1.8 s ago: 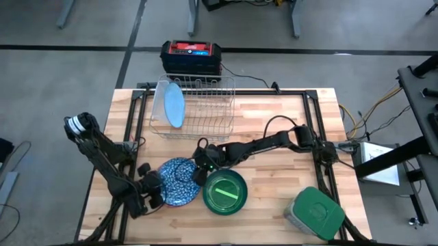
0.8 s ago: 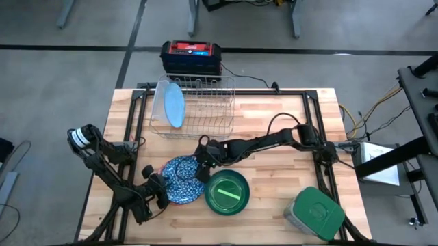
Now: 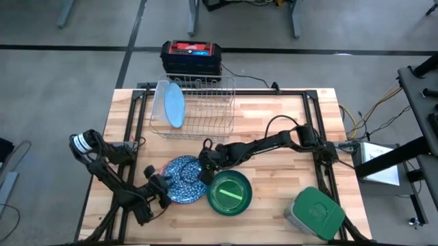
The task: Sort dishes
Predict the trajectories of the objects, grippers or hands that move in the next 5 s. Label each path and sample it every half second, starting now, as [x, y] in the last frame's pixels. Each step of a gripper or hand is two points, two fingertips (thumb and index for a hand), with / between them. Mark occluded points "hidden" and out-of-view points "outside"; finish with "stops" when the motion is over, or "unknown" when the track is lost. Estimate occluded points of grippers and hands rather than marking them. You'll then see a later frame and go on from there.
dark blue patterned plate: [185, 180] [188, 182] [188, 182] [188, 182] [189, 181] [189, 179] [190, 175] [186, 171] [181, 169] stops
robot's left gripper: [171, 178]/[174, 182] [174, 177]/[176, 182] [175, 177]/[177, 181] [173, 179]/[175, 184] [171, 179]/[173, 183] [169, 179]/[171, 184] [167, 168]/[170, 173] [164, 162]/[169, 170] [166, 163]/[170, 170] [169, 168]/[169, 168] [172, 171]/[172, 171]
robot's right gripper: [202, 171]/[207, 163] [197, 173]/[201, 167] [198, 167]/[198, 166] [197, 164]/[197, 164] [196, 163]/[197, 163] [196, 161]/[196, 160] [195, 157]/[195, 157] [191, 155]/[191, 155] [186, 159]/[186, 158] [187, 159]/[187, 159] [192, 172]/[191, 163]

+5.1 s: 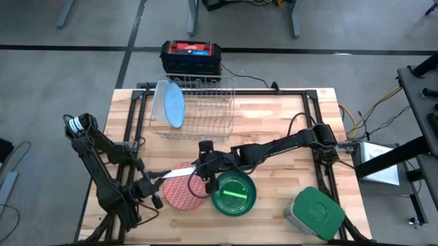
dark blue patterned plate: [181, 172] [180, 168] [189, 164] [199, 156] [206, 150] [206, 146] [213, 150] [215, 168] [212, 173] [208, 142] [205, 95]
robot's left gripper: [172, 172]/[172, 172] [171, 170]/[172, 172] [169, 170]/[171, 178] [163, 164]/[166, 172] [163, 164]/[165, 172] [163, 164]/[165, 171] [164, 162]/[167, 170] stops
robot's right gripper: [193, 173]/[191, 166] [192, 161]/[192, 160] [198, 157]/[198, 156] [211, 147]/[211, 147] [210, 156]/[209, 156] [219, 140]/[219, 140] [227, 152]/[227, 152] [226, 171]/[227, 172] [226, 177]/[226, 178] [218, 122]/[218, 121] [216, 87]/[216, 85]

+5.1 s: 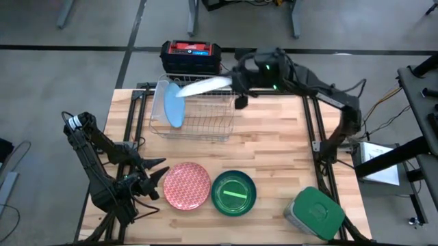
dark blue patterned plate: [205, 86] [196, 90] [197, 96] [198, 102] [198, 108] [198, 109] [198, 110] [197, 111] [195, 109] [192, 106] [191, 106]
human hand: outside [257, 241]/[248, 241] [245, 238]/[236, 237] [233, 234]/[224, 233] [223, 232]/[214, 230] [219, 231]/[211, 229] stops
robot's left gripper: [166, 159]/[169, 167] [163, 154]/[166, 162] [158, 146]/[161, 154] stops
robot's right gripper: [216, 81]/[216, 80] [206, 80]/[205, 79] [203, 89]/[202, 89] [200, 94]/[200, 94] [200, 97]/[199, 96] [199, 100]/[198, 99] [199, 100]/[198, 100] [200, 102]/[198, 101] [198, 100]/[195, 98] [192, 95]/[188, 92] [192, 94]/[187, 91]

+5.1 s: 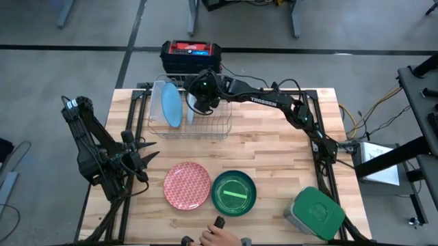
dark blue patterned plate: [191, 106] [191, 104] [191, 100] [194, 85] [199, 77] [210, 105] [221, 132] [220, 148] [211, 153] [203, 153] [197, 152]
robot's left gripper: [157, 144]/[159, 152] [157, 144]/[159, 152] [157, 144]/[159, 151] [157, 141]/[160, 148] [156, 128]/[161, 135] [157, 125]/[162, 133] [171, 151]/[172, 161] [177, 136]/[179, 144] [177, 145]/[176, 156] [183, 147]/[182, 158] [182, 148]/[182, 149]
robot's right gripper: [192, 95]/[188, 92] [193, 96]/[192, 95] [193, 87]/[193, 87] [201, 74]/[201, 74] [218, 67]/[218, 67] [240, 100]/[240, 100] [247, 122]/[247, 122] [237, 140]/[237, 140] [227, 141]/[227, 141] [216, 144]/[216, 144] [212, 146]/[212, 146]

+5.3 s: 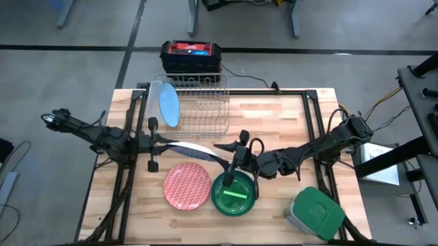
dark blue patterned plate: [192, 151] [193, 149] [194, 147] [195, 137] [214, 110] [222, 89] [219, 90] [214, 91] [215, 93] stops
robot's left gripper: [177, 145]/[177, 146] [170, 141]/[170, 141] [179, 142]/[179, 143] [173, 122]/[174, 126] [159, 102]/[164, 113] [135, 84]/[142, 93] stops
robot's right gripper: [210, 152]/[214, 144] [208, 154]/[215, 140] [203, 149]/[207, 141] [207, 136]/[207, 135] [226, 112]/[227, 112] [229, 94]/[230, 93] [222, 95]/[223, 94] [218, 95]/[219, 95] stops

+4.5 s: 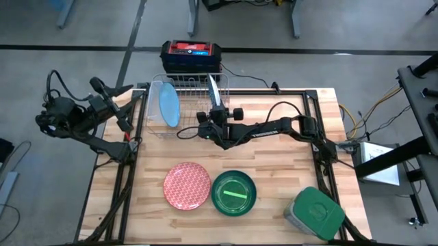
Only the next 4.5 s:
dark blue patterned plate: [215, 95] [215, 96] [215, 97] [214, 102] [216, 105] stops
robot's left gripper: [135, 86]/[142, 96] [136, 87]/[142, 96] [136, 87]/[142, 96] [136, 87]/[142, 96] [136, 87]/[142, 97] [140, 92]/[145, 102] [166, 135]/[165, 145] [166, 164]/[163, 172] [169, 175]/[165, 182] [171, 182]/[167, 188]
robot's right gripper: [219, 99]/[220, 98] [219, 98]/[220, 98] [218, 100]/[219, 99] [216, 100]/[219, 100] [213, 102]/[220, 100] [213, 102]/[222, 100] [210, 131]/[215, 125] [209, 157]/[213, 151] [208, 159]/[213, 153] [209, 161]/[214, 155]

